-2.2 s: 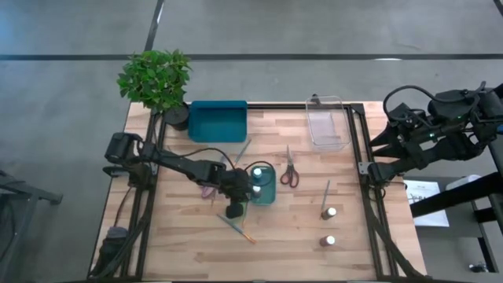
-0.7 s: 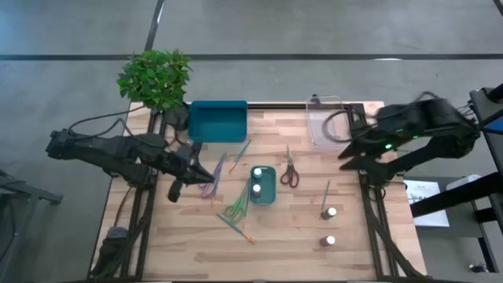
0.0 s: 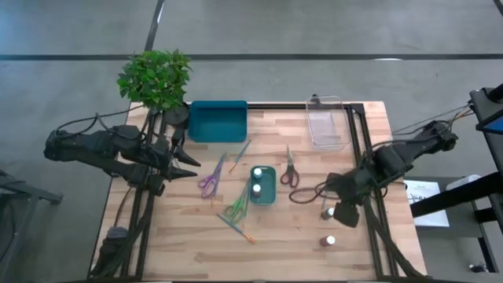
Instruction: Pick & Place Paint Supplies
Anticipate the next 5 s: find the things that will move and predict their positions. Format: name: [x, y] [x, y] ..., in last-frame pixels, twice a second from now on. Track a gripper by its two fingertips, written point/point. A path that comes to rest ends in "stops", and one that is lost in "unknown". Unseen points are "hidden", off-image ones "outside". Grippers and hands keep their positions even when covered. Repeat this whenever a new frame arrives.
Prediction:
robot's right gripper: [338, 220]/[341, 211] [340, 224]/[341, 213] [342, 214]/[346, 206] [340, 205]/[341, 204] [343, 217]/[348, 204] [330, 223]/[337, 206] [325, 220]/[332, 203] [329, 219]/[336, 202] [329, 220]/[336, 203] [331, 220]/[336, 208] [330, 218]/[334, 208]

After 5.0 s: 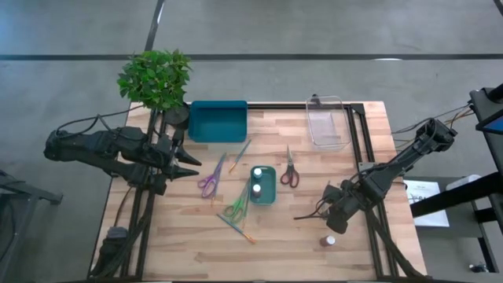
robot's right gripper: [330, 218]/[334, 208] [328, 218]/[332, 209] [328, 218]/[332, 209] [328, 218]/[332, 209] [328, 216]/[330, 211] [327, 215]/[329, 211] [312, 198]/[314, 193] [292, 187]/[293, 182] [273, 173]/[274, 167] stops

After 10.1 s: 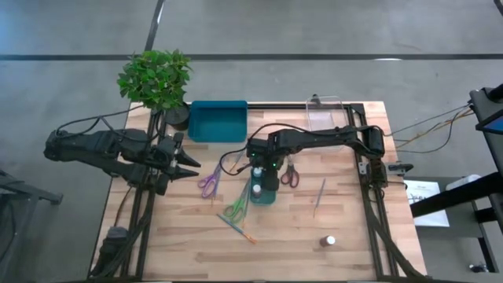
robot's right gripper: [266, 176]/[267, 171] [266, 175]/[267, 170] [267, 177]/[268, 168] [266, 178]/[267, 164] [270, 179]/[272, 163] [285, 192]/[288, 175] [302, 207]/[307, 190] [319, 233]/[324, 214] [333, 246]/[338, 226] [330, 249]/[336, 231] [330, 249]/[336, 232]

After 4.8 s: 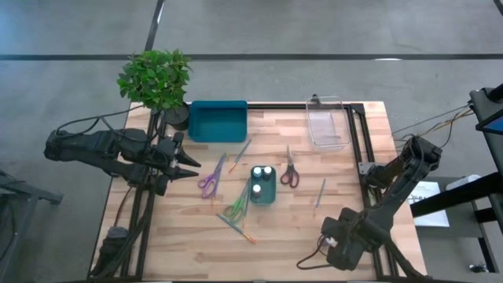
brown paint bottle with white cap: [327, 241] [327, 241] [325, 240] [314, 233] [292, 212] hidden hidden hidden hidden hidden hidden
robot's right gripper: [330, 250]/[336, 233] [328, 250]/[333, 234] [329, 245]/[331, 238] [318, 237]/[320, 231] [291, 205]/[293, 200] [277, 196]/[278, 191] [268, 192]/[269, 187] stops

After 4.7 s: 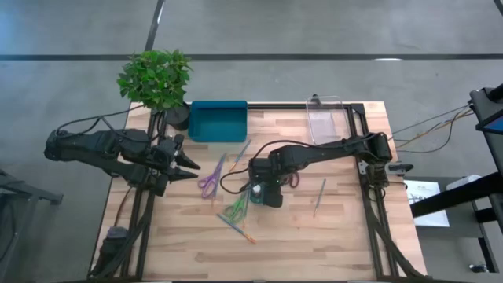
robot's left gripper: [200, 169]/[198, 177] [200, 169]/[198, 177] [200, 169]/[198, 177] [200, 169]/[198, 177] [200, 169]/[198, 177] [194, 168]/[192, 176] [185, 162]/[183, 170] [191, 165]/[189, 172] [194, 161]/[192, 168] stops
robot's right gripper: [268, 191]/[269, 186] [268, 191]/[268, 185] [268, 189]/[268, 184] [268, 189]/[268, 184] [269, 192]/[268, 179] [275, 171]/[279, 156] [300, 168]/[307, 158] [306, 195]/[319, 191] [316, 199]/[332, 199] [319, 198]/[335, 199] [309, 211]/[324, 213]

